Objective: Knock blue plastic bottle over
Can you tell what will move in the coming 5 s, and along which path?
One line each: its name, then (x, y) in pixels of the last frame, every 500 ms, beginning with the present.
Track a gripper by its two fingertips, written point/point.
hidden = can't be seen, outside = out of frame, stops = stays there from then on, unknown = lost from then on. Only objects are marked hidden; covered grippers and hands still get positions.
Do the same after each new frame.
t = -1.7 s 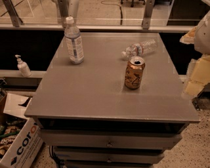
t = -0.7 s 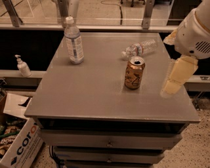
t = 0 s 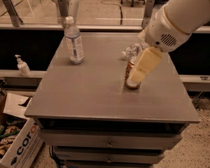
robot gripper: (131, 84)/(138, 36) (110, 78)/(122, 34) (102, 75)/(116, 33) (98, 75)/(114, 34) (88, 70)/(107, 36) (79, 61)/(98, 33) (66, 51)/(84, 28) (54, 47)/(70, 23) (50, 47)/(63, 24) (49, 48)/(61, 28) (52, 47)/(62, 30)

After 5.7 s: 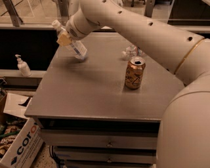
clear plastic bottle with blue and white label: (71, 41) (80, 35) (87, 32) (90, 34) (92, 39) (91, 45) (89, 52) (87, 55) (85, 57) (85, 59) (83, 64)
robot gripper: (59, 43)/(65, 32) (69, 39)/(75, 28) (77, 37)/(82, 25) (82, 41)/(85, 26) (86, 47)/(87, 30) (86, 54)/(84, 36) (85, 61)/(81, 42) (84, 65)/(78, 45) (83, 68)/(76, 47) (82, 71)/(74, 49) (88, 76)/(71, 50)

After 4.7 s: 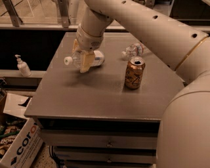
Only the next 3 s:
clear plastic bottle with blue and white label: (86, 59) (77, 63) (69, 60) (67, 58) (68, 58) stops
robot gripper: (83, 72)/(73, 50) (90, 77)/(70, 47) (93, 77)/(72, 42) (95, 76)/(77, 41) (99, 73)/(86, 39) (101, 68)/(96, 36) (102, 60)/(105, 29)

